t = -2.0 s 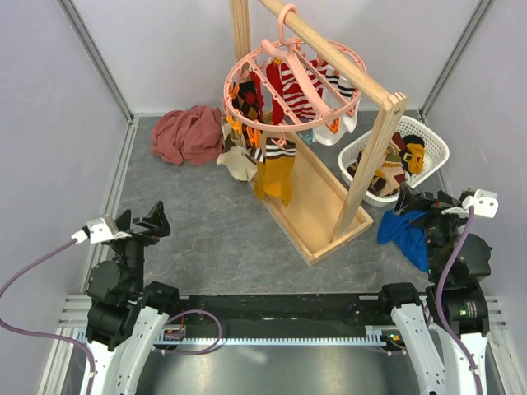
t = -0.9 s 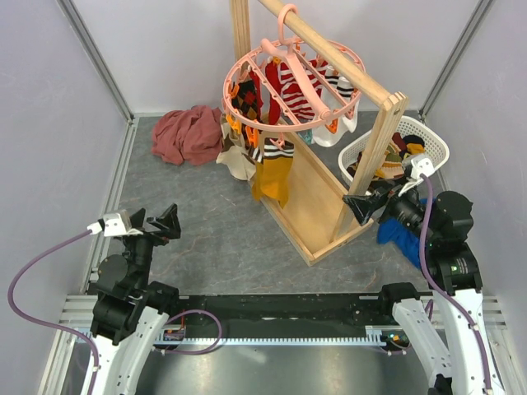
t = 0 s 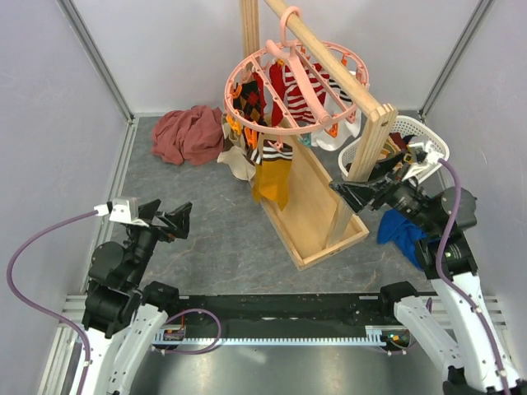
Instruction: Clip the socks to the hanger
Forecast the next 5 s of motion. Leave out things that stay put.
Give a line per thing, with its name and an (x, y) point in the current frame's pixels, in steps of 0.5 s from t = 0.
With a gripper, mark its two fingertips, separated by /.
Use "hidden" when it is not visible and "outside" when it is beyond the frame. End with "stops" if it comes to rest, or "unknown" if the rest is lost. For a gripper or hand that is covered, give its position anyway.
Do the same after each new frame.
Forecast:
wooden rack with tray base: (313, 148) (273, 151) (232, 155) (221, 153) (216, 153) (210, 149) (204, 145) stops
pink round clip hanger: (296, 86) (277, 94) (257, 102) (245, 106) (238, 105) (231, 104) (223, 103) stops
robot's left gripper: (160, 199)/(189, 202) (159, 203)/(188, 206) (118, 222)/(150, 226) (119, 230)/(151, 239) (147, 226)/(175, 246) (175, 195)/(200, 212) (153, 169)/(186, 170) (169, 161)/(199, 170) (182, 156)/(205, 158) (194, 151)/(211, 153) (202, 153)/(221, 156)
robot's right gripper: (331, 181)/(345, 165) (232, 227)/(248, 200) (174, 218)/(198, 192) (136, 207)/(162, 182) (180, 217)/(204, 188) (234, 208)/(262, 184) (256, 207)/(285, 186) (249, 208)/(277, 187) (264, 210)/(293, 191) (269, 208)/(298, 189) (269, 207)/(298, 189)

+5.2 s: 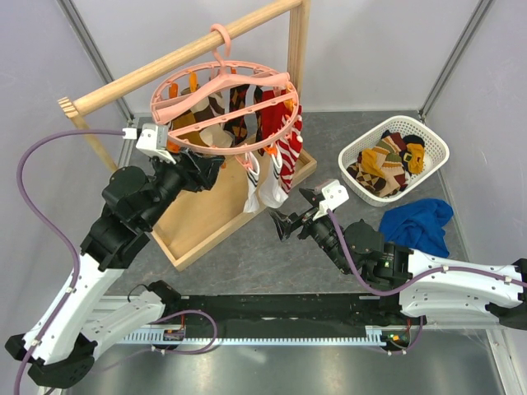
pink round clip hanger: (224, 104) (224, 104) (223, 104) (223, 105) (220, 105) (216, 107) (211, 109) (202, 108) (202, 108) (200, 110) (216, 106)
robot's left gripper: (201, 153)/(222, 155) (205, 153)/(225, 154) (206, 149)/(219, 151) (211, 155)/(216, 156) (210, 159)/(215, 160) (211, 160)/(215, 161) (215, 161)/(220, 163) (230, 161)/(234, 164) (234, 160)/(238, 163) (230, 159)/(237, 166) (207, 163)/(227, 174)
robot's right gripper: (269, 207)/(299, 189) (269, 207)/(299, 189) (266, 210)/(295, 191) (244, 224)/(268, 197) (206, 216)/(226, 185) (208, 194)/(224, 169) (215, 184)/(226, 165) (224, 180)/(231, 164) (223, 180)/(226, 171) (222, 180)/(223, 175) (217, 180)/(219, 176)

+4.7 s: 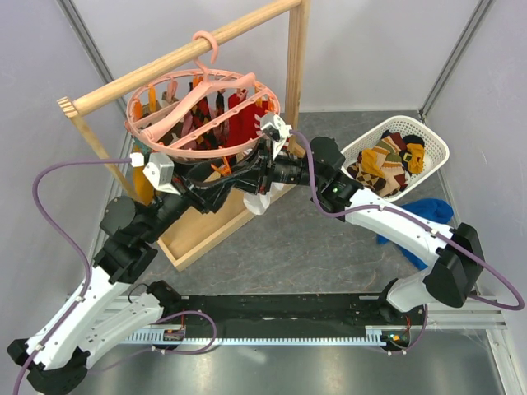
pink round clip hanger: (203, 109) (219, 104) (219, 103) (220, 102) (222, 101) (224, 98) stops
robot's left gripper: (223, 159)/(239, 173) (198, 163)/(219, 170) (208, 160)/(226, 163) (217, 159)/(234, 163) (214, 156)/(231, 160) (218, 154)/(226, 155) stops
robot's right gripper: (221, 179)/(222, 175) (218, 179)/(220, 176) (222, 173)/(225, 170) (223, 173)/(227, 169) (221, 173)/(225, 169) (221, 172)/(225, 168) (225, 185)/(240, 173) (267, 189)/(296, 175) (344, 153)/(375, 155) (368, 158)/(388, 164) (373, 168)/(375, 168)

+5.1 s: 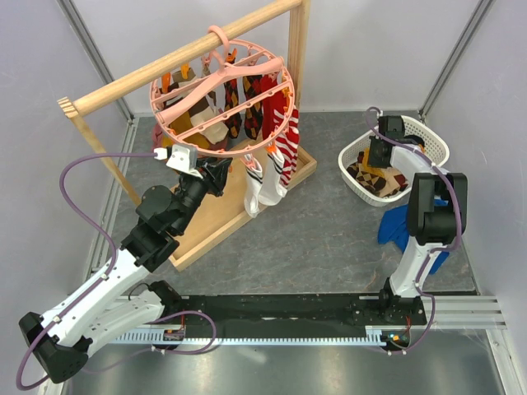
mustard yellow sock: (375, 162) (393, 169) (401, 173) (402, 174) (403, 176) (389, 162) (335, 171) (270, 208) (243, 209) (241, 197) (241, 191)
robot's right gripper: (375, 165)/(375, 165) (399, 148)/(399, 148) (401, 171)/(413, 179) (404, 155)/(415, 161) (402, 167)/(405, 168) (402, 150)/(402, 150) (335, 156)/(335, 156) (254, 214)/(254, 214) (236, 205)/(236, 205) (239, 196)/(239, 196) (238, 190)/(238, 190)

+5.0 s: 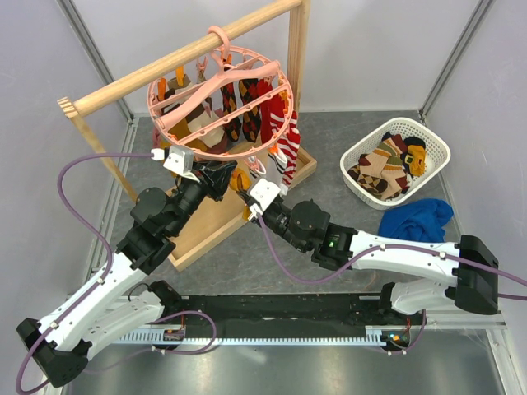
mustard yellow sock: (241, 191) (241, 189) (241, 188) (242, 186) (237, 184) (231, 183) (228, 178) (236, 182) (239, 185) stops
robot's left gripper: (228, 158)/(235, 161) (228, 158)/(235, 161) (228, 158)/(235, 161) (225, 159)/(238, 165) (210, 159)/(232, 170) (174, 150)/(199, 156) (182, 148)/(204, 155) (192, 153)/(212, 161) (193, 152)/(211, 159) (203, 149)/(216, 155) (206, 148)/(214, 152)
robot's right gripper: (238, 190)/(238, 190) (238, 188)/(238, 188) (238, 186)/(238, 186) (238, 182)/(238, 182) (234, 186)/(242, 177) (234, 188)/(254, 168) (240, 186)/(262, 167) (250, 184)/(273, 166) (254, 187)/(276, 168) stops

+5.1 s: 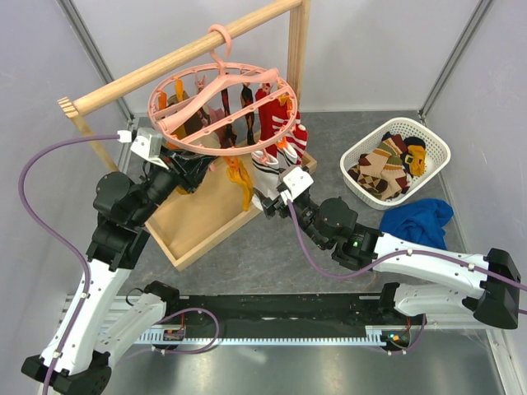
pink round clip hanger: (223, 105) (226, 100) (223, 96) stops
mustard yellow sock: (417, 160) (417, 160) (417, 160) hidden (417, 160) (416, 162) (414, 161) (386, 147) (335, 156) (273, 206) (232, 231)
robot's left gripper: (206, 149)/(213, 152) (212, 149)/(218, 152) (219, 152)/(226, 154) (212, 153)/(219, 156) stops
robot's right gripper: (254, 187)/(277, 168) (256, 194)/(278, 175) (288, 188)/(312, 176) (374, 150)/(399, 154) (409, 154)/(425, 157) (408, 154)/(422, 154) (418, 156)/(418, 156) (407, 128)/(407, 128) (337, 147)/(337, 147) (270, 201)/(270, 201) (227, 223)/(227, 223)

